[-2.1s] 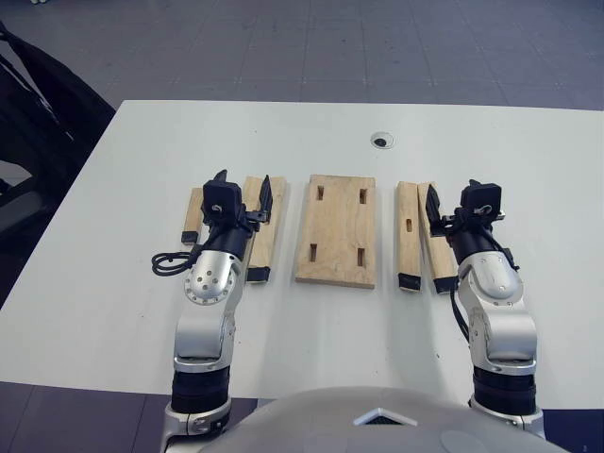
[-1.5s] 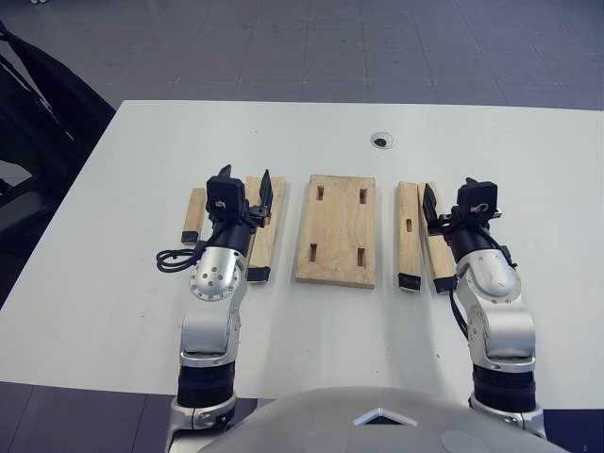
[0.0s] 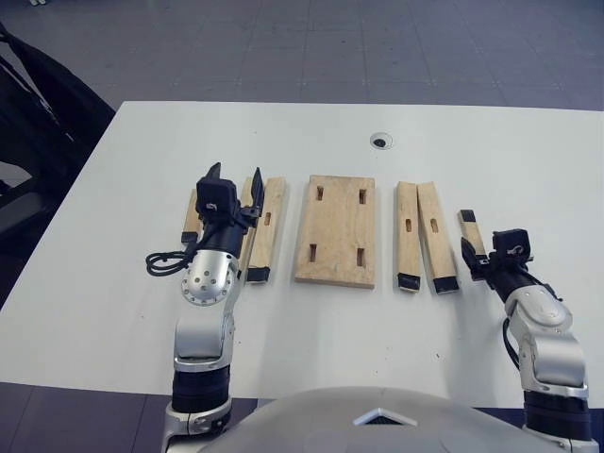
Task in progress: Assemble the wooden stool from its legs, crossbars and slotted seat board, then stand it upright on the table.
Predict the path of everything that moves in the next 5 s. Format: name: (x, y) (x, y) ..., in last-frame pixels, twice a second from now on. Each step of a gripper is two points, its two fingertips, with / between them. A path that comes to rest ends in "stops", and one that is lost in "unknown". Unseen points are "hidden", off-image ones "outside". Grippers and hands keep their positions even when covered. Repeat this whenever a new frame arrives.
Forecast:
short wooden crossbar with two black ends: (473, 237) (442, 166) (408, 90) (373, 73) (338, 106) (340, 125) (340, 117) (345, 140) (319, 142) (273, 151) (214, 176)
left gripper: (220, 162)/(259, 167) (262, 130)/(292, 131) (307, 96)/(328, 92) (329, 77)/(345, 69) (330, 73)/(348, 61) (320, 85)/(352, 73) (324, 103)/(350, 98) (318, 94)/(337, 100) (294, 99)/(311, 105) (250, 111)/(265, 117) (197, 141)/(210, 147)
right gripper: (462, 237)/(499, 235) (436, 179)/(467, 170) (407, 116)/(432, 100) (376, 103)/(396, 84) (345, 135)/(363, 114) (346, 152)/(362, 132) (347, 147)/(364, 127) (355, 166)/(370, 147) (355, 167)/(374, 142) (374, 172)/(396, 151) (410, 183)/(435, 177)

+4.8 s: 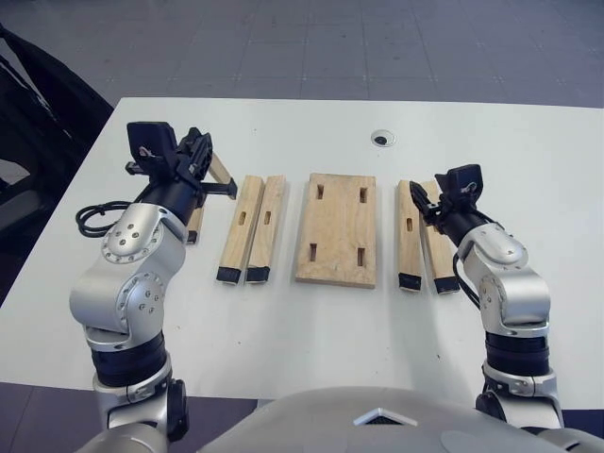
short wooden crossbar with two black ends: (214, 165) (214, 197) (220, 183) (226, 195) stops
left gripper: (195, 128)/(209, 134) (199, 167)/(211, 172) (202, 150)/(213, 156) (212, 164)/(223, 169) (217, 168)/(227, 174) (204, 143)/(220, 147) (173, 84)/(203, 84) (187, 105)/(214, 103) (201, 127)/(224, 123) (209, 178)/(232, 174) (214, 236)/(239, 234)
right gripper: (411, 181)/(436, 175) (408, 188)/(433, 181) (405, 195)/(430, 189) (407, 195)/(432, 189) (408, 195)/(432, 188) (407, 195)/(432, 188) (405, 195)/(430, 189) (404, 197)/(429, 190) (404, 198)/(429, 191) (407, 199)/(432, 192) (411, 200)/(436, 193)

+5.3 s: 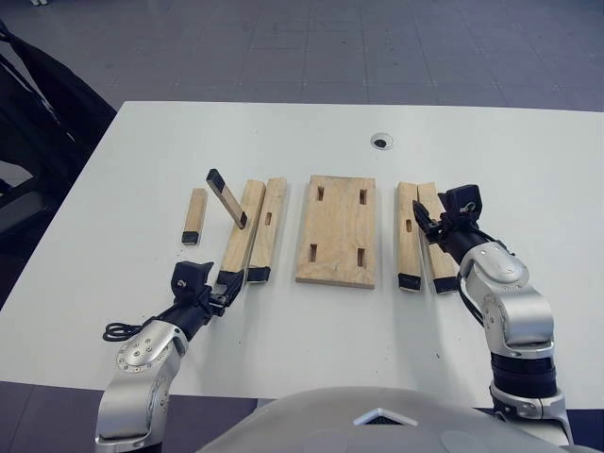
short wooden crossbar with two black ends: (226, 199) (256, 138) (285, 76) (314, 15) (339, 40) (345, 48) (353, 73) (362, 103) (362, 115) (356, 130) (344, 139)
wooden stool leg: (241, 233) (284, 179) (327, 126) (370, 72) (402, 89) (409, 99) (412, 115) (415, 133) (412, 140) (402, 146) (388, 151)
slotted wooden seat board: (338, 230) (338, 230) (338, 230) (338, 230) (338, 230) (338, 230) (338, 230) (338, 230) (330, 234) (316, 240) (313, 240)
left gripper: (218, 271)/(243, 270) (248, 233)/(271, 232) (277, 195)/(299, 194) (307, 158)/(327, 156) (322, 175)/(344, 181) (321, 182)/(346, 190) (303, 200)/(329, 214) (280, 222)/(310, 243) (282, 221)/(305, 250) (268, 213)/(284, 244) (264, 211)/(280, 242)
right gripper: (413, 200)/(439, 193) (408, 171)/(419, 171) (402, 142)/(399, 148) (396, 113)/(378, 126) (365, 112)/(349, 123) (357, 125)/(347, 131) (361, 143)/(358, 144) (367, 162)/(372, 158) (367, 170)/(374, 163) (362, 178)/(371, 168) (353, 183)/(362, 172)

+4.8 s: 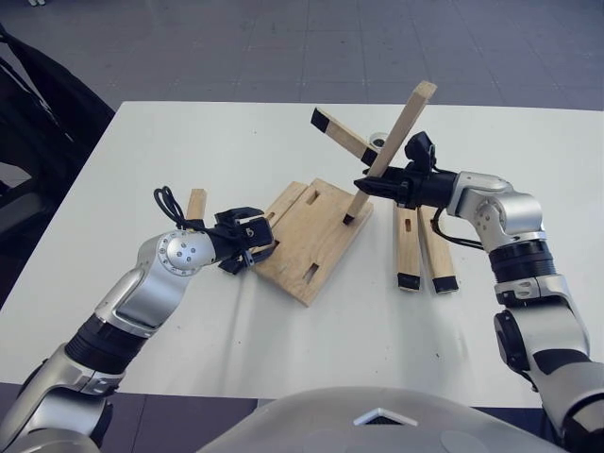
short wooden crossbar with two black ends: (345, 138) (342, 140) (338, 142) (335, 143) (336, 143) (338, 143) (345, 143) (346, 144) (350, 147) (352, 145) (344, 123)
wooden stool leg: (390, 151) (386, 151) (383, 151) (379, 151) (380, 150) (383, 150) (390, 152) (391, 153) (396, 156) (398, 155) (388, 127)
slotted wooden seat board: (312, 241) (313, 239) (314, 237) (314, 236) (315, 235) (316, 235) (321, 236) (322, 236) (323, 237) (326, 235) (328, 213)
left gripper: (263, 211)/(279, 243) (264, 211)/(280, 242) (265, 210)/(281, 241) (265, 210)/(282, 240) (265, 210)/(283, 239) (266, 210)/(284, 238) (270, 211)/(289, 240) (270, 211)/(289, 240) (271, 212)/(290, 240) (273, 210)/(293, 237) (271, 200)/(299, 221)
right gripper: (354, 182)/(362, 172) (351, 183)/(360, 172) (349, 184)/(358, 173) (346, 185)/(356, 174) (359, 192)/(369, 179) (386, 159)/(395, 146) (435, 3)/(439, 3) (362, 21)/(372, 18) (363, 31)/(385, 23) (395, 32)/(413, 30) (444, 178)/(469, 171)

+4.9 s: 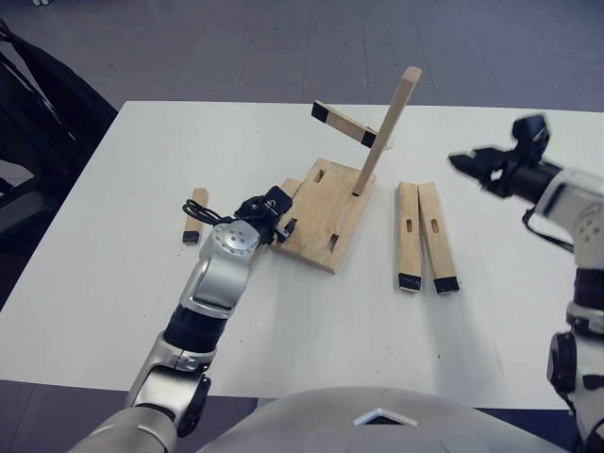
wooden stool leg: (388, 130) (388, 116) stops
wooden stool leg: (437, 237) (437, 237) (439, 237) (499, 19) (343, 46) (313, 64) (286, 83) (279, 92) (279, 91) (253, 85) (211, 70)
left gripper: (268, 199)/(295, 221) (283, 204)/(314, 222) (278, 197)/(312, 213) (285, 131)/(318, 135) (318, 89)/(345, 82) (313, 96)/(341, 91) (305, 94)/(332, 90) (302, 95)/(329, 91) (305, 108)/(333, 105) (276, 95)/(301, 90) (226, 73)/(249, 68)
right gripper: (448, 158)/(473, 151) (426, 258)/(452, 253) (434, 269)/(461, 265) (475, 70)/(517, 73) (372, 134)/(389, 110) (365, 160)/(379, 133) (359, 186)/(371, 156) (359, 195)/(370, 165) (359, 194)/(369, 164) (355, 206)/(367, 170) (355, 214)/(364, 185)

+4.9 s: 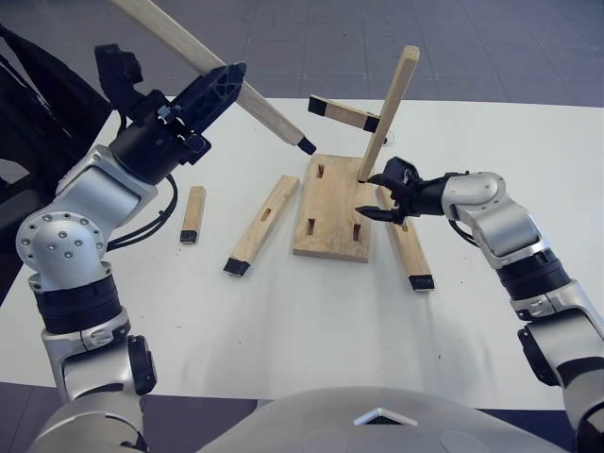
short wooden crossbar with two black ends: (343, 114) (343, 114) (366, 139) (365, 136) (365, 136) (366, 129) (360, 131) (348, 135) (328, 144) (328, 144) (324, 149)
wooden stool leg: (389, 114) (389, 114) (410, 128) (412, 126) (412, 126) (412, 120) (406, 120) (393, 121) (373, 127) (373, 127) (367, 130)
slotted wooden seat board: (336, 209) (336, 209) (376, 231) (372, 230) (372, 230) (374, 224) (371, 225) (365, 227) (353, 238) stops
wooden stool leg: (406, 236) (406, 236) (429, 233) (439, 231) stops
wooden stool leg: (210, 68) (212, 76) (262, 125) (281, 137) (285, 146) (298, 145) (293, 148) (285, 171) (245, 139) (262, 159) (265, 164)
left gripper: (223, 69)/(246, 63) (237, 90)/(261, 86) (280, 139)/(303, 149) (309, 145)/(324, 162) (306, 149)/(321, 166) (316, 148)/(330, 165) (313, 151)/(325, 169) (311, 174)/(319, 193) (279, 143)/(291, 165) (287, 164)/(299, 182) (289, 170)/(299, 189)
right gripper: (355, 209)/(366, 180) (358, 238)/(353, 204) (410, 255)/(391, 236) (394, 241)/(378, 223) (404, 218)/(396, 190) (400, 197)/(399, 169) (397, 195)/(397, 167) (390, 194)/(389, 167) (374, 201)/(373, 174) stops

